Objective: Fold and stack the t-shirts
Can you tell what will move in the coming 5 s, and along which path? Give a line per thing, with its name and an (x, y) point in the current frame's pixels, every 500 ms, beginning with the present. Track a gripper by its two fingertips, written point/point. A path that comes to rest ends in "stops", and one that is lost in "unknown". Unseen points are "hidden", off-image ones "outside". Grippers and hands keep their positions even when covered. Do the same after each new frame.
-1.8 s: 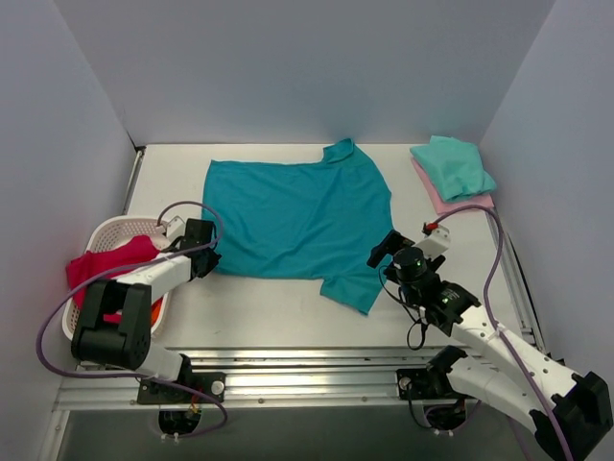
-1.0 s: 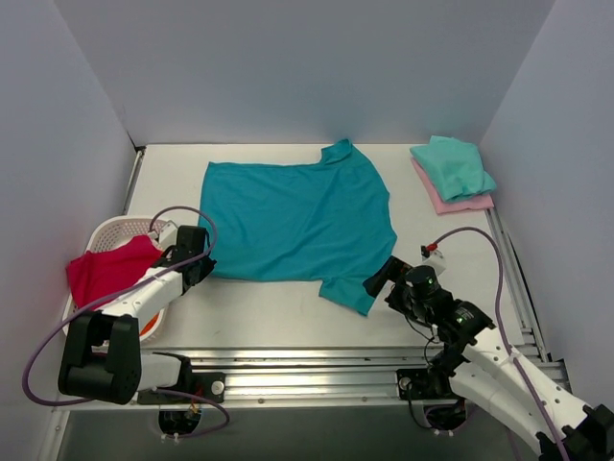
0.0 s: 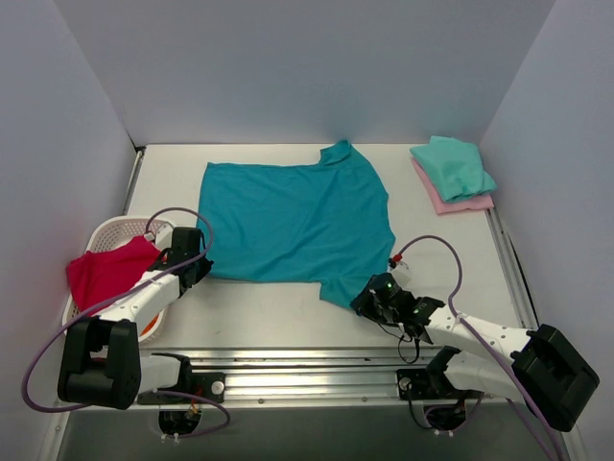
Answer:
teal t-shirt: (304, 223) (305, 226) (302, 221) (299, 213) (301, 210) (299, 207) stops
robot's left gripper: (203, 268)/(204, 267) (203, 266)/(204, 265) (207, 258)/(208, 258) (212, 242)/(212, 242) (209, 240)/(210, 238) (205, 230)/(221, 210) (193, 216)/(208, 194) (187, 213)/(201, 192) stops
robot's right gripper: (351, 304)/(357, 308) (364, 298)/(366, 299) (355, 264)/(357, 264) (354, 228)/(356, 229) (346, 214)/(348, 214) (338, 199)/(367, 210) (349, 195)/(378, 208) (329, 197)/(357, 209) (311, 219)/(336, 228) (322, 215)/(345, 225) (322, 217)/(343, 226)

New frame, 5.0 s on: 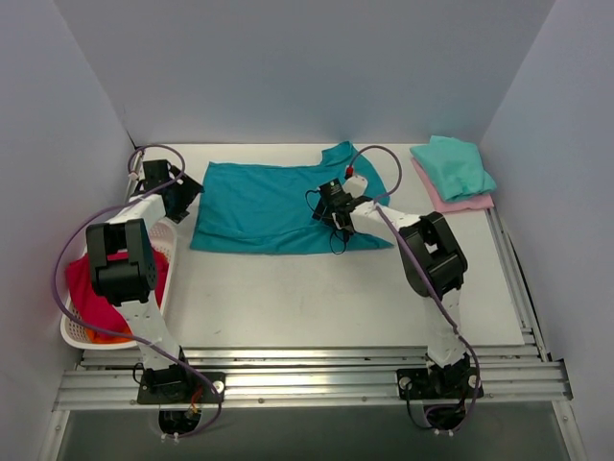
robot's left gripper: (188, 212)/(202, 191) (189, 211)/(203, 190) (190, 211)/(204, 190) (190, 211)/(204, 191) (190, 212)/(205, 191) (190, 212)/(204, 191) (195, 210)/(211, 190) (207, 229)/(227, 210) (209, 254)/(227, 235) (206, 248)/(222, 229) (210, 246)/(223, 230)
robot's right gripper: (322, 217)/(343, 226) (317, 208)/(337, 217) (315, 209)/(335, 218) (317, 211)/(333, 218) (315, 200)/(320, 203) (294, 169)/(316, 180) (366, 155)/(393, 173) (384, 214)/(409, 236) (373, 232)/(396, 253) (372, 233)/(373, 234) (381, 232)/(383, 234)

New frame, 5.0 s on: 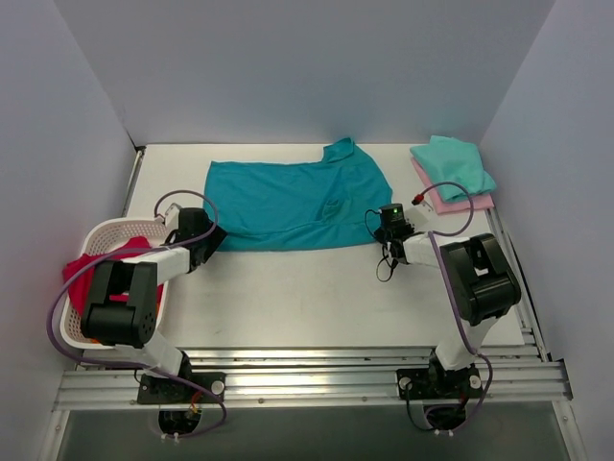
teal t-shirt: (298, 203) (311, 206) (317, 219) (319, 227) stops
robot's left gripper: (212, 248)/(224, 234) (224, 249)/(224, 249) (227, 258)/(227, 258) (211, 279)/(230, 256) (203, 202)/(221, 179) (208, 194)/(225, 174) (213, 189)/(229, 171) (215, 191)/(231, 173) (211, 190)/(227, 173) (207, 191)/(222, 173) (214, 187)/(229, 172)
robot's right gripper: (383, 232)/(385, 234) (397, 237)/(398, 239) (407, 248)/(409, 250) (411, 241)/(434, 268) (387, 145)/(412, 169) (355, 151)/(378, 168) (365, 147)/(387, 164) (361, 151)/(380, 167) (364, 161)/(365, 162) stops

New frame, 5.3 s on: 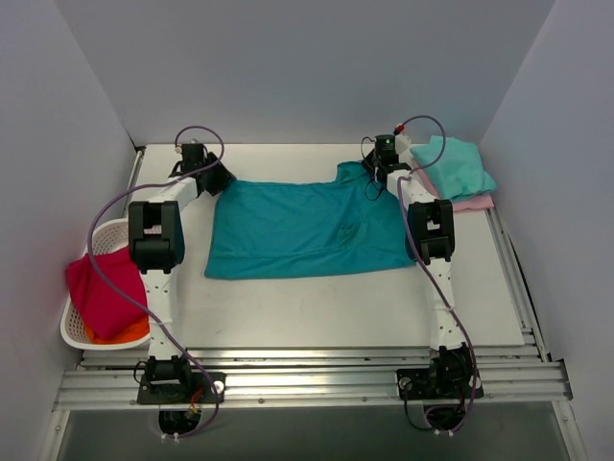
teal t-shirt: (317, 226) (317, 226) (317, 226) (316, 226) (316, 230) (316, 237) (312, 244) stops
robot's left gripper: (226, 187)/(234, 178) (230, 185)/(231, 185) (230, 186)/(230, 186) (230, 181)/(230, 181) (224, 195)/(224, 195) (219, 206)/(219, 206) (214, 240)/(230, 231) (190, 245)/(214, 226) (199, 245)/(222, 230) (215, 234)/(231, 225) (219, 230)/(225, 226)
robot's right gripper: (365, 162)/(366, 163) (365, 162)/(366, 163) (368, 165)/(369, 166) (373, 158)/(374, 159) (382, 173)/(384, 175) (390, 189)/(392, 190) (388, 225)/(407, 242) (392, 224)/(415, 246) (394, 225)/(417, 247) (392, 232)/(415, 254) (392, 233)/(414, 255)

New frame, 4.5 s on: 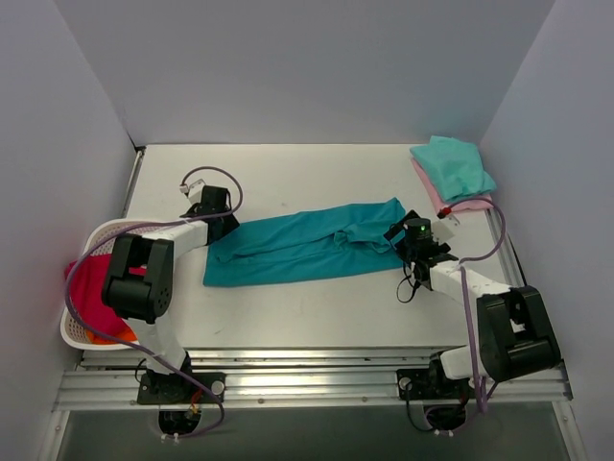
teal t-shirt: (312, 245) (312, 245) (312, 244) (312, 243) (312, 243) (312, 243) (306, 237) (288, 215) stops
robot's left gripper: (215, 234)/(231, 225) (219, 230)/(225, 226) (223, 225)/(223, 225) (220, 217)/(220, 217) (204, 210)/(213, 202) (206, 207)/(214, 200) (202, 208)/(210, 201) (200, 206)/(207, 199) (194, 206)/(202, 198) stops
robot's right gripper: (392, 232)/(415, 254) (392, 233)/(414, 255) (392, 232)/(414, 254) (393, 232)/(415, 254) (389, 229)/(411, 251) (384, 254)/(406, 276) (384, 249)/(386, 250) (359, 184)/(361, 186) (348, 155)/(371, 172) (277, 246)/(304, 258) (241, 266)/(267, 276)

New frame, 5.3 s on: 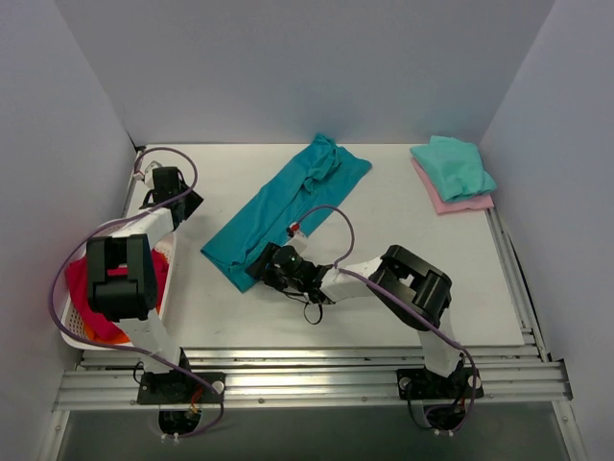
teal t-shirt: (285, 211) (305, 214) (328, 221) (343, 229) (343, 229) (343, 229) (343, 229) (344, 230) (341, 232) (339, 232) (332, 233)
robot's left gripper: (193, 206)/(200, 199) (193, 206)/(199, 199) (208, 199)/(215, 192) (241, 233)/(268, 222) (259, 278)/(290, 276) (283, 304)/(312, 307) (298, 299)/(326, 302) (315, 297)/(325, 297) (316, 298)/(316, 298) (308, 298)/(308, 298) (300, 298)/(300, 298)
robot's right gripper: (248, 271)/(259, 276) (272, 273)/(274, 274) (356, 274)/(357, 275) (373, 272)/(403, 292) (370, 272)/(401, 288) (357, 289)/(387, 303) (358, 288)/(385, 303) (359, 297)/(384, 311) (362, 298)/(386, 313) (372, 307)/(375, 309) (373, 305)/(374, 306)

